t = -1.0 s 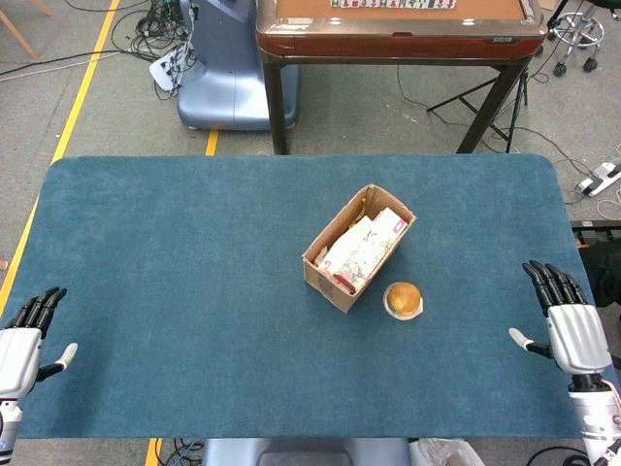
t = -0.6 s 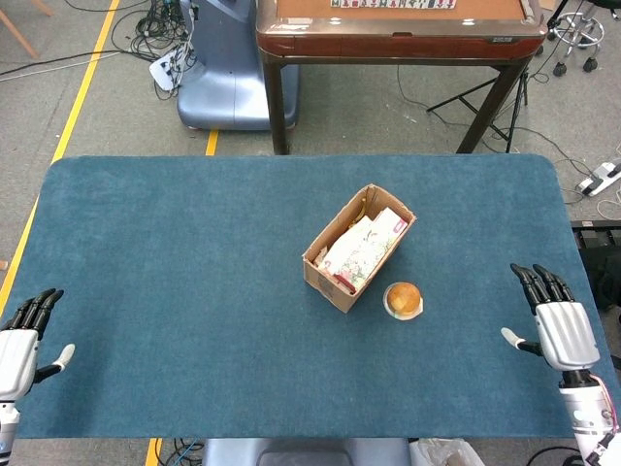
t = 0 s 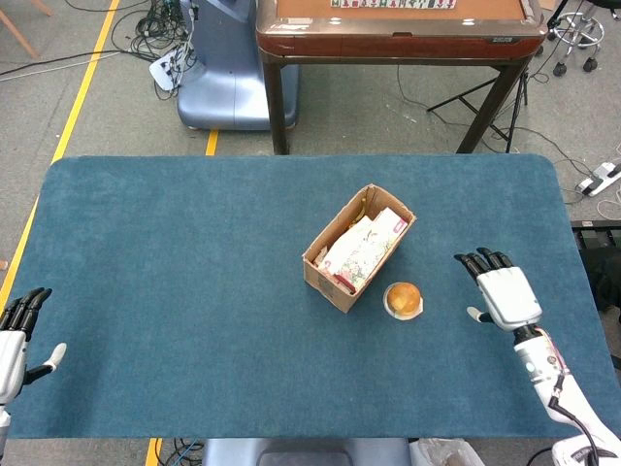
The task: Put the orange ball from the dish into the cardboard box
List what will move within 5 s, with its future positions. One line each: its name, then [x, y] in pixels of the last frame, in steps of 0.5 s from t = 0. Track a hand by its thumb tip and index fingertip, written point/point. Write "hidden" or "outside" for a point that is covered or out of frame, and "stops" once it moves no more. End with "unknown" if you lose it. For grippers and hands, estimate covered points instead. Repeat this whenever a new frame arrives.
orange ball in white dish: [403, 300] [403, 300] [403, 300] [403, 300] [403, 300] [401, 297] [390, 271] [368, 239] [347, 243] [341, 244] [341, 245]
left robot hand: [64, 346]/[50, 289] [58, 345]/[44, 289] [54, 345]/[38, 289] [50, 346]/[33, 289] [49, 346]/[32, 289] [49, 346]/[31, 289] [51, 347]/[34, 291] stops
right robot hand: [469, 310]/[456, 256] [436, 307]/[419, 263] [419, 313]/[401, 272] [411, 316]/[394, 279] [409, 316]/[394, 279] [408, 314]/[395, 277] [399, 289]/[385, 250] [377, 261]/[363, 218] [369, 260]/[342, 208] [409, 269]/[393, 214] [488, 302]/[487, 247]

